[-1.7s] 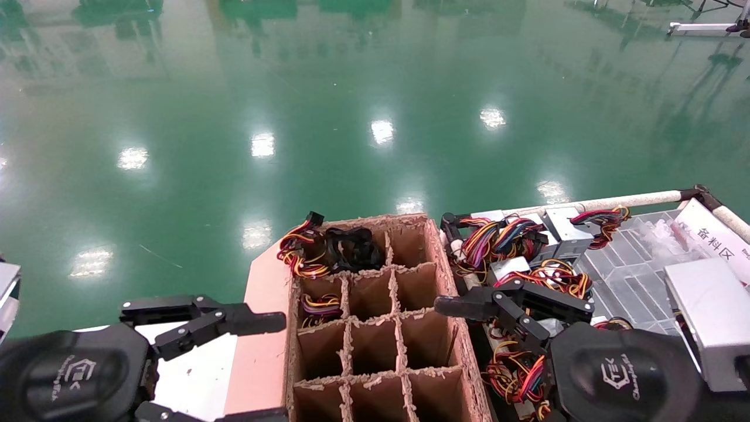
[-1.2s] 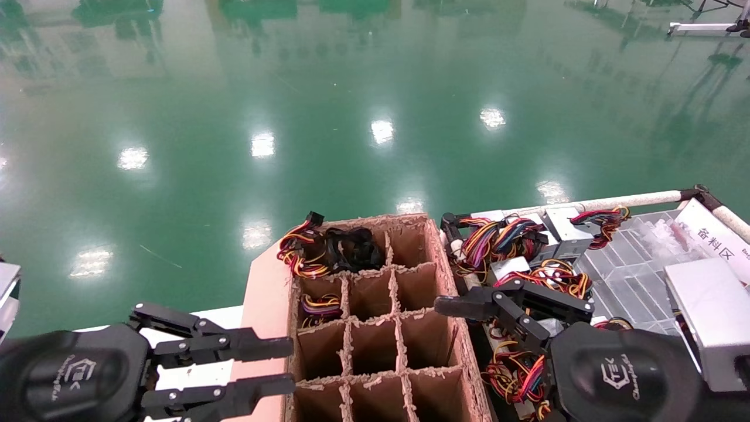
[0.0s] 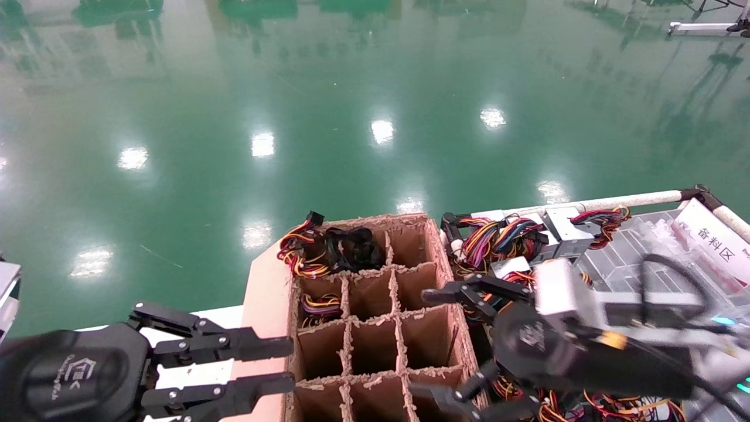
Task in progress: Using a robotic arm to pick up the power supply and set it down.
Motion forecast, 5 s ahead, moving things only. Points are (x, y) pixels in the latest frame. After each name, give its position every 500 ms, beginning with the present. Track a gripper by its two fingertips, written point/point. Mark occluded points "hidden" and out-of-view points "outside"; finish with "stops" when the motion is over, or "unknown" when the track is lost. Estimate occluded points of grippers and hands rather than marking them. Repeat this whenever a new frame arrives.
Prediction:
grey power supply with coloured cables: (322, 313) (322, 313) (322, 313) (322, 313) (322, 313) (322, 313) (322, 313) (322, 314) (321, 314) (326, 292) (398, 235)
robot's left gripper: (291, 370)/(291, 354) (287, 394)/(286, 334) outside/(275, 313) outside/(269, 306) stops
robot's right gripper: (424, 377)/(430, 308) (372, 362)/(374, 301) (348, 350)/(344, 294) (340, 315)/(338, 268) (323, 307)/(323, 274) (319, 323)/(320, 291) (319, 323)/(320, 291) (319, 318)/(320, 300) (317, 306)/(317, 301) (315, 261)/(316, 258) (393, 161)/(394, 157)

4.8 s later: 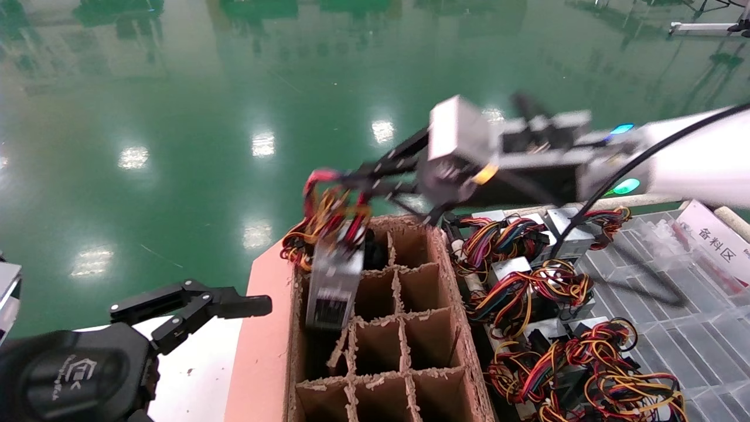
grey power supply with coloured cables: (335, 258) (493, 201) (597, 187) (623, 238) (622, 261) (610, 264) (603, 254) (604, 250) (609, 255) (620, 263) (641, 274)
robot's right gripper: (349, 202)/(349, 198) (486, 114)/(487, 111) (654, 108)/(655, 104) (682, 174)/(683, 170) (636, 206)/(636, 203) (623, 211)/(623, 209) (623, 200)/(624, 197) (607, 199)/(608, 197) (626, 218)/(627, 216) (687, 248)/(688, 246) (706, 254)/(707, 251)

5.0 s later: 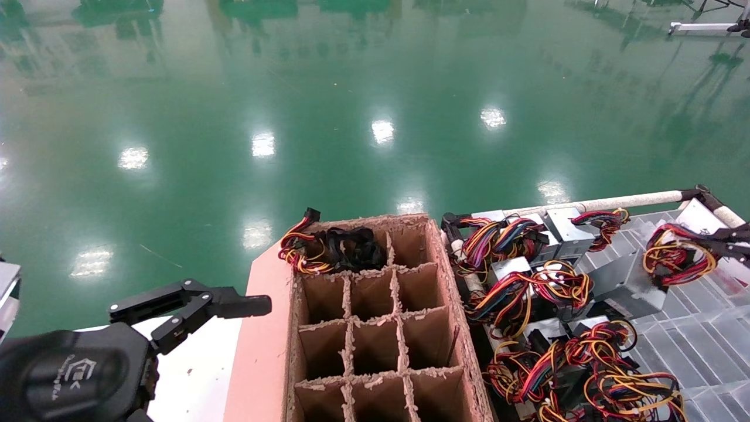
grey power supply with coloured cables: (641, 274) (656, 285) (639, 279) (621, 273) (609, 267) (611, 263) (607, 270) (604, 274) (601, 277) stops
robot's right gripper: (706, 254)/(707, 251) (714, 255)/(714, 252) (663, 256)/(662, 253) (639, 253)/(638, 251) (628, 240)/(627, 238) (624, 223)/(623, 220) (621, 239)/(620, 237) (634, 254)/(633, 251) (634, 253)/(631, 246) (598, 229)/(600, 201) (555, 238)/(567, 189)

